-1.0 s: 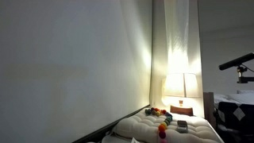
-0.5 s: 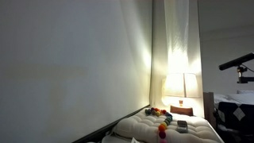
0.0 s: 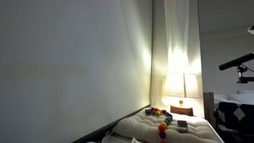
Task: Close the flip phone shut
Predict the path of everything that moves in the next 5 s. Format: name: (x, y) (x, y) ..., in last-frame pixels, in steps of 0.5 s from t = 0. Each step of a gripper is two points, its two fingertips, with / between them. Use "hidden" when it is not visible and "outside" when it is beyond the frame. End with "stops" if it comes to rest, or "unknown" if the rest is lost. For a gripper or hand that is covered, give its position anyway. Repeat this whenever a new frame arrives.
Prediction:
gripper: outside (236, 67)/(248, 64) (224, 80)/(233, 79) (208, 79)/(213, 82) (205, 83)/(211, 88) (204, 87)/(211, 92) (194, 100)/(204, 109) (178, 102)/(184, 114) (175, 103)/(179, 114) (175, 105)/(180, 116) (175, 108)/(180, 120)

